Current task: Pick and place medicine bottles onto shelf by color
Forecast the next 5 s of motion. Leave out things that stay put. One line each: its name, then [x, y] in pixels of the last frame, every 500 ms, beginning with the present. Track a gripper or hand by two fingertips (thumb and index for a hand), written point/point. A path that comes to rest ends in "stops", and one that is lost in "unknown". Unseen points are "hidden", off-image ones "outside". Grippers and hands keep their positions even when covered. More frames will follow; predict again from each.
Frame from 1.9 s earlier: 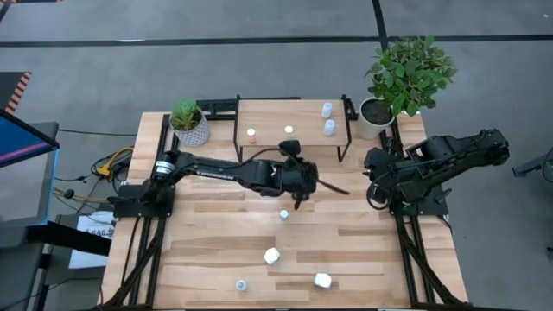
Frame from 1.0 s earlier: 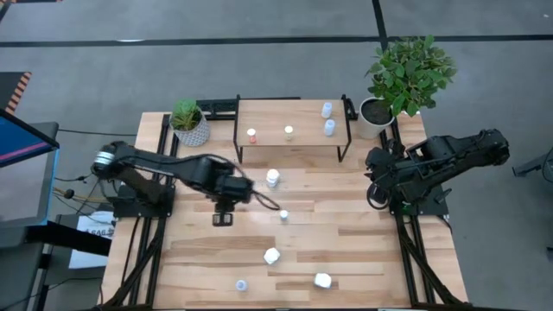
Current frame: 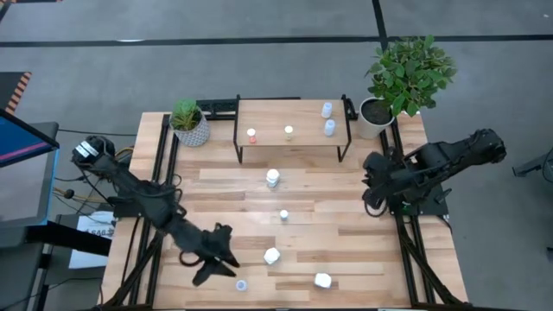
robot's left gripper: [239, 268]/[236, 276] [237, 286]/[235, 293] [233, 287]/[234, 299] [232, 277]/[233, 296] [236, 277]/[234, 294] [244, 276]/[242, 293] [246, 273]/[244, 290] [245, 274]/[243, 291] [244, 280]/[244, 287] [257, 266]/[256, 274] [284, 205]/[282, 213]
robot's right gripper: [362, 183]/[365, 178] [363, 233]/[365, 226] [363, 252]/[364, 246] [358, 261]/[359, 254] [357, 262]/[358, 255] [357, 262]/[358, 255] [357, 262]/[358, 255] [358, 262]/[359, 255] [358, 262]/[359, 255] [358, 262]/[359, 255] [349, 249]/[350, 242]

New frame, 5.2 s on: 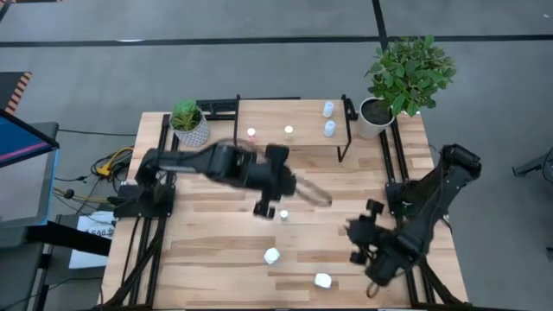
pale blue medicine bottle: hidden hidden [282, 92] [287, 89] hidden hidden hidden hidden [293, 117] [307, 114] [307, 114]
robot's left gripper: [289, 179]/[288, 187] [283, 128]/[283, 135] [280, 90]/[281, 96] [287, 87]/[289, 94] [275, 102]/[277, 108] [271, 119]/[272, 125] [271, 120]/[272, 126] [269, 116]/[272, 126] [270, 116]/[272, 126] [270, 115]/[272, 126] [264, 108]/[266, 121]
robot's right gripper: [344, 224]/[346, 218] [345, 186]/[348, 181] [346, 171]/[350, 165] [347, 165]/[351, 160] [348, 166]/[351, 161] [348, 169]/[351, 164] [347, 174]/[350, 168] [347, 174]/[350, 169] [347, 175]/[350, 170] [347, 175]/[350, 170] [339, 142]/[344, 137]

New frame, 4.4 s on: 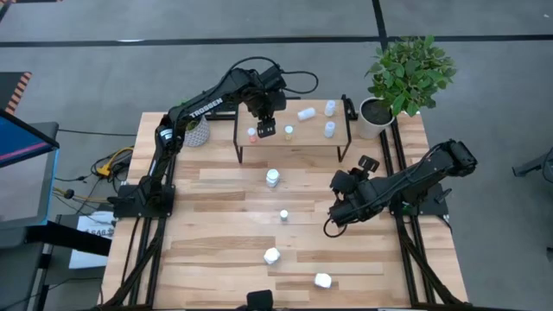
hand on the right: outside outside outside outside [340, 285]/[350, 274] [337, 287]/[346, 274] [330, 290]/[338, 277] [322, 289]/[329, 276] [320, 291]/[326, 279] [321, 289]/[327, 277] [325, 295]/[332, 284]
robot's left gripper: [270, 115]/[272, 126] [266, 108]/[268, 121] [252, 131]/[254, 145] [249, 155]/[249, 169] [223, 172]/[223, 185] [224, 178]/[224, 190] [224, 182]/[224, 194] [229, 185]/[228, 198] stops
robot's right gripper: [347, 175]/[350, 170] [339, 156]/[343, 150] [325, 92]/[330, 86] [306, 75]/[309, 70] [301, 81]/[303, 76] [305, 98]/[307, 90] [303, 115]/[302, 99] [302, 119]/[300, 104] [302, 124]/[300, 110] stops

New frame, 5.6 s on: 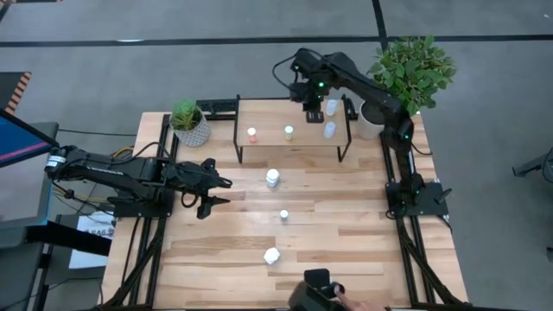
pale blue medicine bottle: hidden hidden [304, 105] [280, 107] [274, 105] [273, 102] [281, 101] [289, 99] [283, 101] [321, 105] [327, 110]
robot's right gripper: [305, 111]/[304, 105] [309, 104]/[308, 98] [304, 117]/[301, 111] [270, 107]/[268, 102] [299, 115]/[297, 110] [289, 112]/[286, 107] [272, 102]/[272, 97] [289, 103]/[289, 98] [279, 104]/[279, 98] [315, 108]/[315, 103] [324, 112]/[325, 107]

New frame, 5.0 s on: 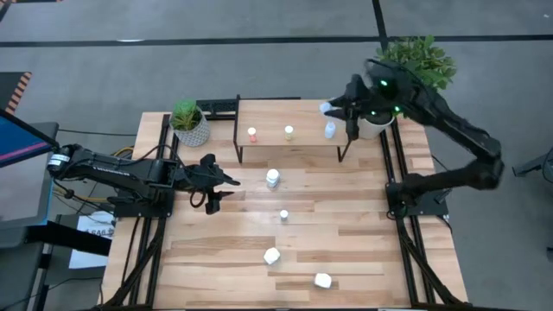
pale blue medicine bottle: [327, 110] [321, 115] [320, 129] [316, 131] [312, 133] stops
robot's right gripper: [324, 112]/[325, 107] [317, 117]/[319, 112] [316, 132]/[319, 127] [311, 131]/[316, 127] [309, 134]/[314, 131] [305, 134]/[310, 131] [305, 132]/[310, 129] [304, 132]/[313, 126] [300, 130]/[312, 123] [319, 132]/[331, 124] [340, 156]/[345, 151]

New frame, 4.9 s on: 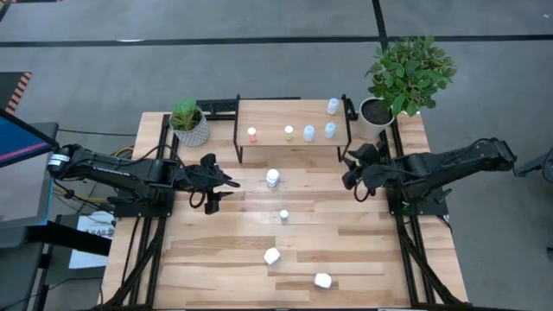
pale blue medicine bottle: [329, 130] [329, 130] [329, 130] [328, 126] [328, 124] [328, 124] [329, 121] [331, 118] stops
robot's left gripper: [232, 180]/[233, 193] [232, 179]/[233, 192] [232, 179]/[233, 192] [232, 179]/[233, 192] [232, 179]/[233, 192] [232, 179]/[233, 192] [232, 179]/[233, 192] [232, 179]/[233, 192] [232, 179]/[233, 192] [255, 181]/[255, 194] [297, 170]/[299, 178]
robot's right gripper: [341, 158]/[347, 152] [332, 148]/[335, 145] [328, 141]/[331, 138] [329, 131]/[332, 128] [333, 125]/[337, 123] [324, 136]/[327, 134] [324, 130]/[327, 127] [327, 124]/[330, 122] [321, 131]/[324, 128] [324, 155]/[326, 151] [346, 154]/[348, 151]

